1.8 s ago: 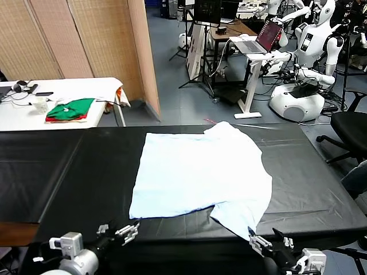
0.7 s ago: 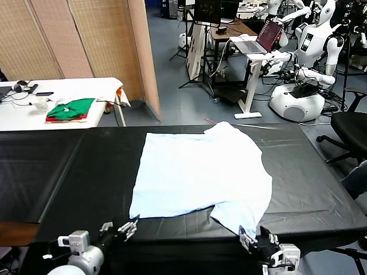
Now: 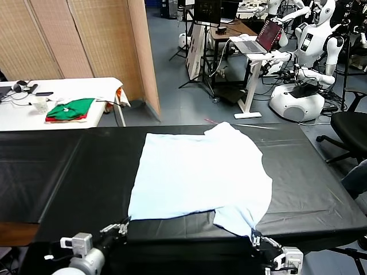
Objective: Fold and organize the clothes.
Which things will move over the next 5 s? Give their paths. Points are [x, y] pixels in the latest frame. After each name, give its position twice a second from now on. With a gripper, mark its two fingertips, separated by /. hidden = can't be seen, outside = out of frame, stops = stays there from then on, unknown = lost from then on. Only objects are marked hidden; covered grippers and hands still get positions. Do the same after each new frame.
light blue T-shirt: [202, 176] [201, 185] [201, 178] [201, 174] [202, 169] [202, 167] [202, 167] [204, 167] [204, 167] [197, 175] [190, 184]
robot's left gripper: [130, 216]/[132, 216] [123, 215]/[125, 215] [128, 196]/[130, 196] [132, 183]/[134, 183] [139, 174]/[141, 174] [140, 166]/[143, 167] [129, 175]/[151, 179] [131, 189]/[152, 192] [138, 189]/[148, 191] [136, 192]/[138, 193] [116, 201]/[118, 201]
robot's right gripper: [257, 232]/[255, 232] [256, 211]/[253, 211] [252, 184]/[250, 184] [250, 170]/[248, 170] [251, 169]/[249, 169] [258, 171]/[245, 172] [274, 191]/[251, 193] [273, 197]/[253, 198] [263, 195]/[260, 195] [264, 205]/[262, 205] [256, 217]/[254, 217]

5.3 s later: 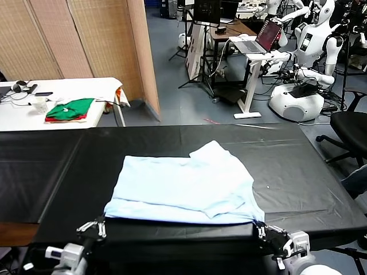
light blue T-shirt: [186, 188] [185, 190] [184, 191] [183, 192] [183, 192] [183, 192] [183, 192] [183, 192] [184, 191] [184, 192] [183, 201]
robot's left gripper: [106, 213]/[108, 213] [91, 223]/[112, 227] [99, 197]/[125, 199] [114, 165]/[135, 165] [115, 159]/[134, 159] [114, 161]/[133, 161] [122, 163]/[130, 163] [126, 161]/[130, 161] [123, 158]/[126, 158] [116, 161]/[120, 162] [115, 176]/[119, 176]
robot's right gripper: [253, 218]/[251, 219] [263, 215]/[239, 222] [259, 173]/[236, 178] [243, 151]/[223, 155] [237, 145]/[218, 149] [235, 147]/[217, 150] [227, 151]/[218, 153] [225, 145]/[223, 145] [231, 141]/[229, 142] [239, 153]/[237, 154] [242, 184]/[240, 185]

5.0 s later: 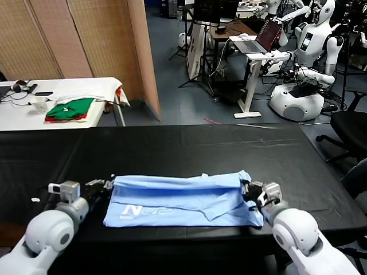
light blue T-shirt: [183, 201] [183, 202] [183, 202] [183, 202] [183, 202] [183, 200] [184, 193] stops
robot's left gripper: [115, 176]/[119, 176] [115, 194]/[118, 194] [104, 194]/[127, 196] [105, 176]/[127, 176] [109, 182]/[129, 181] [121, 183]/[124, 183] [121, 173]/[123, 173] [110, 169]/[126, 170] [106, 185]/[127, 184] [109, 192]/[130, 191] [124, 191]/[128, 191]
robot's right gripper: [242, 184]/[240, 185] [241, 190]/[238, 191] [257, 175]/[235, 182] [260, 168]/[239, 169] [256, 173]/[238, 173] [254, 172]/[243, 172] [247, 166]/[244, 166] [255, 162]/[234, 164] [260, 161]/[238, 163] [258, 160]/[236, 163] [256, 159]/[234, 162]

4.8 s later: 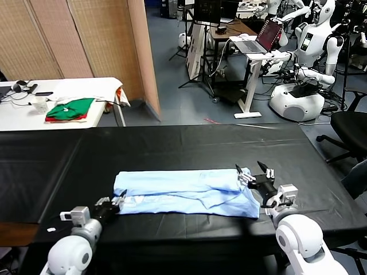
light blue T-shirt: [186, 192] [182, 192] [178, 191] [175, 190] stops
robot's left gripper: [117, 191]/[131, 191] [119, 189]/[122, 189] [77, 182]/[80, 182] [117, 178]/[120, 178] [175, 169]/[178, 170] [189, 175]/[191, 175] [195, 178]/[211, 180] [170, 166]/[192, 170] [139, 170]/[161, 172] [133, 180]/[152, 179] [133, 187]/[150, 183]
robot's right gripper: [258, 159]/[235, 162] [259, 157]/[236, 160] [259, 158]/[236, 160] [272, 162]/[248, 165] [283, 172]/[259, 173] [286, 174]/[261, 175] [264, 174]/[241, 178] [225, 170]/[204, 178] [222, 170]/[202, 177] [228, 159]/[207, 163] [232, 155]/[210, 160]

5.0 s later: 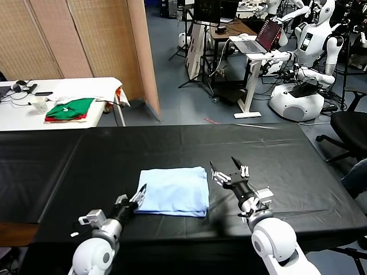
light blue T-shirt: [173, 191] [169, 191] [111, 187] [97, 181] [117, 182] [153, 186] [158, 187] [158, 187] [174, 185] [194, 182] [206, 180]
robot's left gripper: [133, 187]/[150, 183] [143, 186]/[145, 185] [92, 176]/[95, 176] [59, 160]/[63, 161] [137, 168]/[140, 168] [175, 171]/[180, 171] [152, 154]/[174, 158] [133, 154]/[157, 158] [125, 156]/[149, 160] [120, 160]/[143, 162] [121, 163]/[144, 165]
robot's right gripper: [232, 155]/[210, 160] [234, 154]/[212, 159] [245, 161]/[222, 164] [245, 165]/[222, 168] [242, 169]/[219, 172] [226, 174]/[205, 177] [211, 183]/[191, 184] [201, 188]/[183, 187] [192, 185]/[191, 185] [229, 174]/[227, 175] [253, 176]/[238, 177]

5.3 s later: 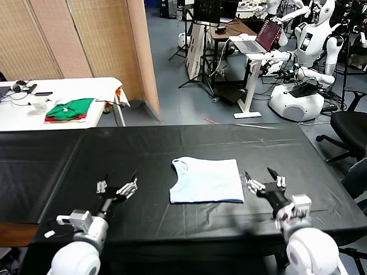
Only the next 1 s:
robot's left gripper: [117, 167]/[141, 168] [103, 187]/[127, 187] [93, 208]/[118, 207]
robot's right gripper: [267, 166]/[244, 168] [275, 187]/[247, 190] [280, 217]/[250, 218]

